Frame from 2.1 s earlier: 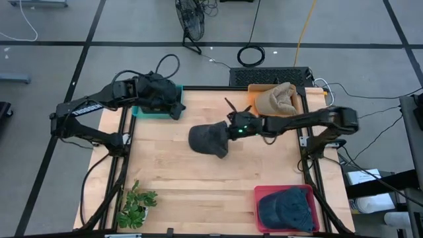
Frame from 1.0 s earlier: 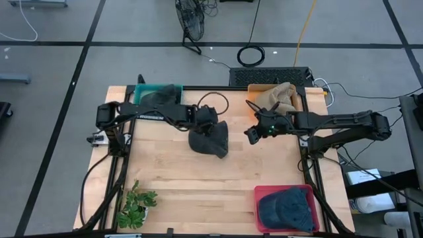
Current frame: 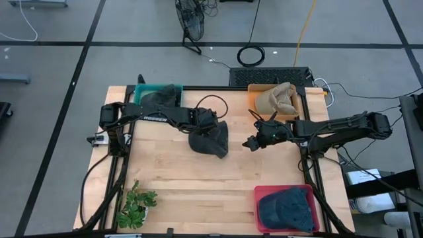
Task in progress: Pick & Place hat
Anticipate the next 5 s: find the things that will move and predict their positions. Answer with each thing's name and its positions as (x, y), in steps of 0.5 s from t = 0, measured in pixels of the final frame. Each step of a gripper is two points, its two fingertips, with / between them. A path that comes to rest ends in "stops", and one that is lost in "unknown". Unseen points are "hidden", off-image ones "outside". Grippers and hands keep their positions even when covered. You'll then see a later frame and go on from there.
dark gray cap: (209, 139) (209, 139) (210, 139) (211, 141) (207, 136) (200, 127) (193, 117) (179, 108) (184, 112) (190, 117) (192, 116)
robot's left gripper: (204, 128)/(210, 131) (205, 134)/(211, 136) (202, 139)/(209, 142) (205, 141)/(207, 142) (206, 141)/(207, 142) (203, 128)/(203, 128) (188, 112)/(188, 112) (166, 98)/(166, 98) (159, 92)/(159, 92) (179, 112)/(179, 112) (181, 111)/(181, 111)
robot's right gripper: (242, 145)/(245, 144) (243, 141)/(246, 140) (243, 142)/(246, 141) (244, 142)/(246, 141) (244, 142)/(246, 141) (244, 142)/(246, 141) (244, 142)/(246, 141) (244, 140)/(246, 139) (244, 140)/(247, 139) (244, 140)/(247, 139) (242, 136)/(244, 135)

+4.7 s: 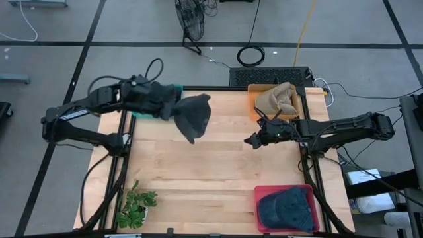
dark gray cap: (192, 116) (192, 115) (193, 147) (192, 151) (192, 151) (192, 151) (192, 150) (190, 148) (188, 146) (182, 131) (167, 112)
robot's left gripper: (180, 112)/(180, 112) (181, 111)/(181, 112) (179, 114)/(182, 116) (178, 111)/(183, 114) (187, 128)/(191, 132) (187, 136)/(192, 142) (188, 140)/(192, 146) (187, 139)/(189, 142) (187, 143)/(187, 143) (179, 124)/(179, 124) (161, 96)/(161, 96)
robot's right gripper: (244, 141)/(247, 140) (242, 135)/(244, 134) (242, 135)/(244, 134) (242, 134)/(244, 134) (240, 131)/(242, 130) (240, 131)/(242, 130) (240, 131)/(243, 131) (240, 131)/(243, 131) (240, 132)/(243, 131) (240, 139)/(242, 138) (240, 134)/(242, 133)

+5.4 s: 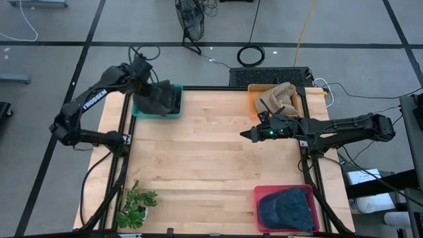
robot's left gripper: (148, 91)/(149, 91) (149, 91)/(150, 91) (150, 87)/(150, 87) (149, 87)/(150, 87) (147, 88)/(152, 90) (156, 97)/(160, 99) (153, 108)/(157, 110) (152, 92)/(157, 94) (157, 96)/(161, 97) (160, 99)/(164, 101) (159, 95)/(163, 96)

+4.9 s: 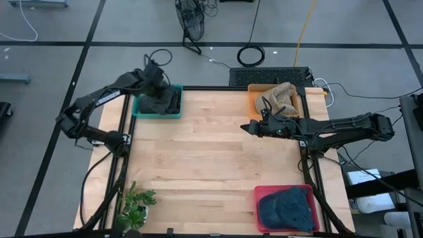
robot's left gripper: (160, 92)/(164, 93) (150, 113)/(153, 116) (158, 112)/(162, 114) (161, 112)/(164, 115) (160, 111)/(163, 113) (156, 106)/(160, 109) (160, 109)/(163, 111) (159, 109)/(163, 111) (157, 93)/(161, 94) (157, 81)/(161, 82) (163, 84)/(166, 84)

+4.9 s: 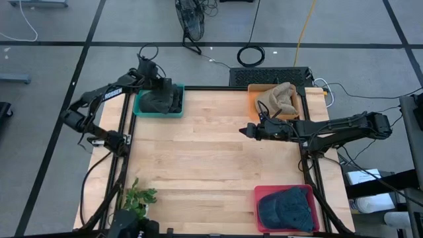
robot's left gripper: (163, 84)/(167, 84) (157, 87)/(161, 87) (159, 86)/(162, 86) (155, 97)/(159, 98) (158, 103)/(159, 104) (164, 105)/(165, 106) (177, 112)/(178, 114) (186, 116)/(186, 117) (185, 118)/(186, 120) (188, 133)/(188, 133) (181, 146)/(181, 146)
robot's right gripper: (239, 130)/(242, 131) (239, 128)/(242, 129) (239, 129)/(242, 130) (234, 122)/(235, 121) (244, 114)/(245, 112) (253, 118)/(254, 116) (256, 120)/(256, 119) (260, 118)/(260, 116) (264, 119)/(263, 119) (270, 119)/(270, 119) (264, 125)/(264, 125)

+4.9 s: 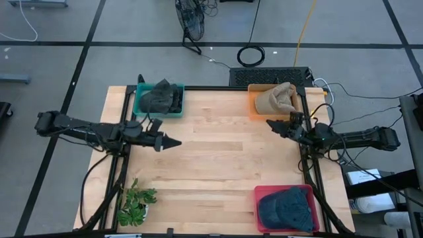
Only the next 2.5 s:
robot's left gripper: (182, 143)/(182, 143) (179, 153)/(179, 153) (175, 153)/(175, 153) (173, 151)/(173, 151) (170, 152)/(170, 152) (168, 146)/(168, 146)
robot's right gripper: (265, 124)/(265, 124) (261, 129)/(261, 128) (259, 131)/(259, 131) stops

